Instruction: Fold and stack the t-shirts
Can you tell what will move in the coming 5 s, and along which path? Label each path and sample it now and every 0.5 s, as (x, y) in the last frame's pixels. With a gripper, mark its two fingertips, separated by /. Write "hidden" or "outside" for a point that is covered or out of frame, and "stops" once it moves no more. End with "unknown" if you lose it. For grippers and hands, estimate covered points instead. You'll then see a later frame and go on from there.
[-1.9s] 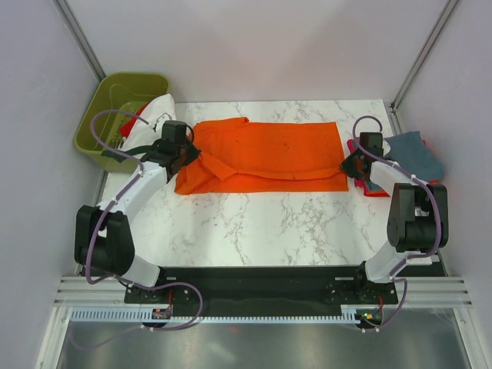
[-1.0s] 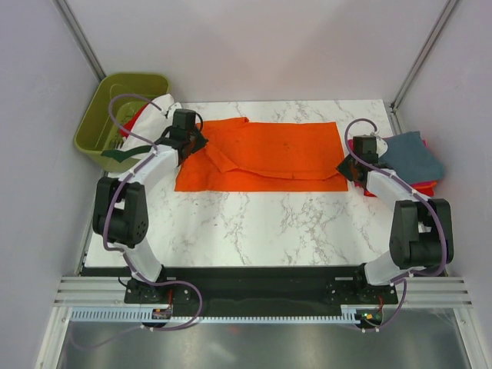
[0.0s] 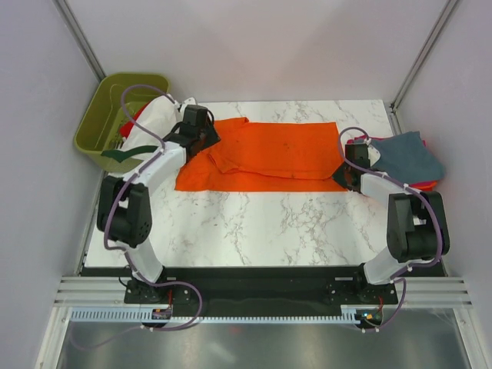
robot's left gripper: (209, 141)/(217, 137) (200, 178)/(205, 176) (191, 185)/(195, 183) (188, 184)/(192, 181) (189, 182)/(192, 180) (184, 184)/(189, 179) (173, 194)/(177, 190) (172, 201)/(178, 194) (178, 205)/(183, 197) (178, 202)/(183, 194) (176, 201)/(181, 193)
robot's right gripper: (336, 179)/(336, 179) (334, 180)/(334, 180) (333, 174)/(333, 174) (332, 162)/(332, 162) (335, 159)/(336, 160) (326, 176)/(326, 176) (336, 188)/(336, 188) (342, 190)/(344, 192) (337, 196)/(341, 201) (337, 189)/(339, 194) (339, 190)/(339, 190)

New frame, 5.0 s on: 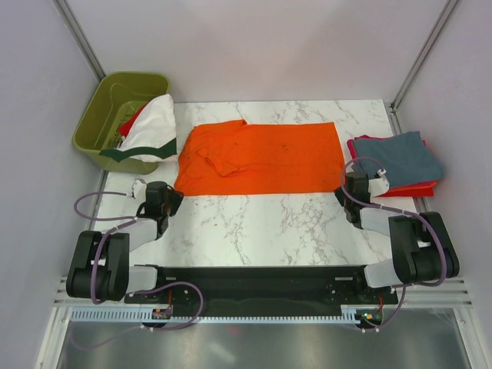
orange t-shirt: (261, 159) (262, 160) (262, 161) (263, 154) (266, 178) (266, 173) (267, 183) (268, 194) stops
robot's left gripper: (177, 200)/(180, 193) (175, 196)/(178, 189) (175, 194)/(175, 194) (170, 172)/(170, 172) (175, 217)/(175, 217) (173, 196)/(173, 196) (169, 195)/(169, 195) (172, 225)/(172, 225) (165, 210)/(175, 198) (190, 171)/(206, 162) (211, 134)/(227, 128)
robot's right gripper: (339, 189)/(339, 189) (340, 190)/(340, 190) (341, 189)/(341, 189) (349, 172)/(349, 172) (350, 211)/(350, 211) (352, 197)/(352, 197) (356, 193)/(356, 193) (352, 218)/(352, 219) (351, 193)/(358, 201) (312, 162)/(321, 166) (305, 144)/(313, 148)

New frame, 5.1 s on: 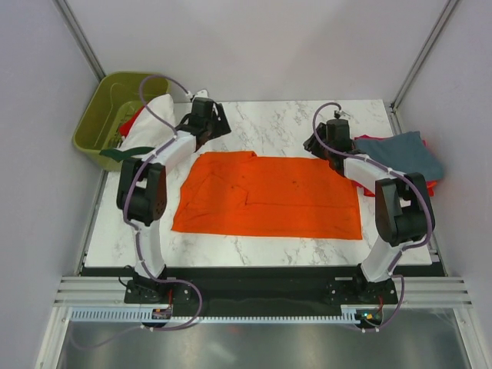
robot's left gripper: (212, 134)/(229, 128) (224, 148)/(240, 146) (241, 152)/(252, 153) (243, 153)/(243, 153) (244, 149)/(244, 149) (238, 150)/(239, 150) (231, 160)/(232, 160) (233, 166)/(233, 166) (229, 168)/(229, 168) (215, 157)/(217, 156) (203, 156)/(212, 152)
robot's right gripper: (305, 144)/(313, 148) (301, 150)/(310, 153) (298, 151)/(306, 155) (297, 152)/(305, 155) (280, 157)/(287, 161) (261, 148)/(268, 152) (248, 151)/(255, 155) (242, 148)/(249, 152) (243, 146)/(243, 146) (246, 155)/(246, 155) (243, 167)/(247, 168)

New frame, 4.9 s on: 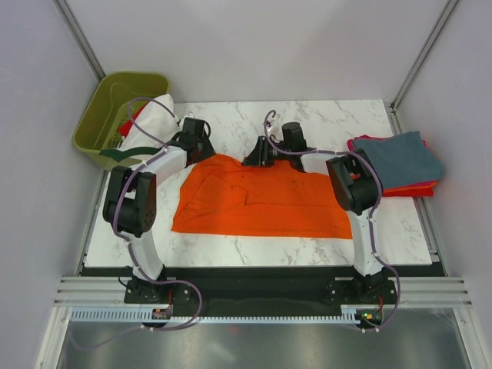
robot's left gripper: (203, 156)/(212, 152) (201, 153)/(212, 148) (207, 153)/(217, 149) (219, 168)/(220, 168) (220, 172)/(222, 171) (212, 170)/(222, 167) (216, 164)/(225, 162) (224, 168)/(224, 168) (216, 159)/(216, 159) (214, 174)/(214, 174) (212, 177)/(212, 177)
robot's right gripper: (243, 165)/(247, 166) (245, 172)/(247, 172) (247, 181)/(250, 182) (245, 180)/(252, 181) (245, 179)/(254, 179) (249, 173)/(262, 173) (259, 170)/(271, 170) (277, 165)/(288, 168) (278, 164)/(287, 166) (280, 163)/(287, 164) (288, 164)/(288, 164)

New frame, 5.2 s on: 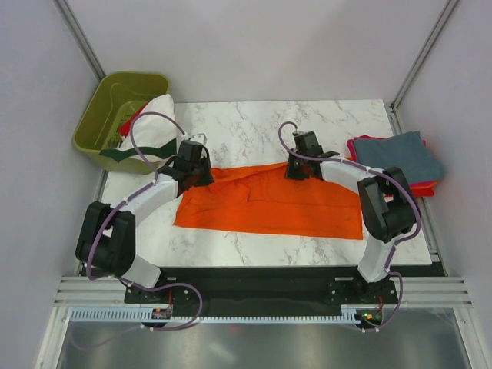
orange t-shirt: (272, 200) (267, 198) (256, 196) (252, 197) (253, 197) (253, 197) (253, 193) (256, 184) (258, 181) (257, 183) (257, 188)
robot's left gripper: (212, 179)/(212, 179) (214, 188)/(214, 188) (198, 181)/(198, 181) (194, 181)/(194, 181) (195, 175)/(195, 175) (192, 166)/(192, 166) (192, 159)/(192, 159) (196, 134)/(196, 134) (194, 135)/(194, 135) (202, 137)/(202, 137) (194, 144)/(194, 144)
robot's right gripper: (285, 177)/(285, 177) (278, 186)/(278, 186) (260, 186)/(260, 186) (281, 168)/(285, 168) (321, 162)/(331, 164) (327, 157)/(338, 160) (332, 158)/(332, 158) (339, 141)/(339, 141) (339, 149)/(339, 149) (344, 152)/(344, 152) (345, 161)/(345, 161)

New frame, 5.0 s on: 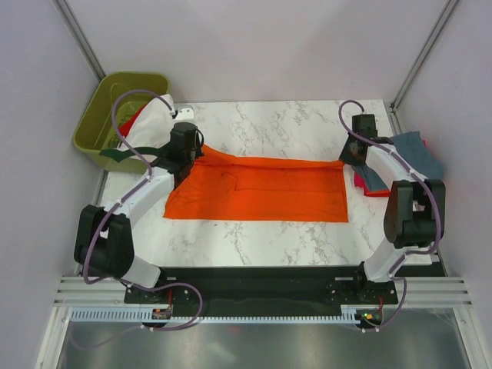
robot's left gripper: (194, 144)/(194, 144) (193, 151)/(193, 151) (189, 165)/(189, 165) (189, 183)/(189, 183) (193, 197)/(193, 197) (183, 206)/(197, 201) (187, 178)/(198, 173) (187, 182)/(195, 178) (186, 182)/(194, 177) (184, 180)/(193, 175) (189, 183)/(194, 180)
robot's right gripper: (345, 161)/(345, 161) (347, 167)/(347, 167) (348, 178)/(348, 178) (345, 182)/(357, 190) (323, 179)/(330, 183) (239, 178)/(249, 179) (219, 177)/(229, 178) (223, 187)/(225, 187) (235, 200)/(240, 201) (231, 188)/(238, 188) (258, 180)/(262, 180)

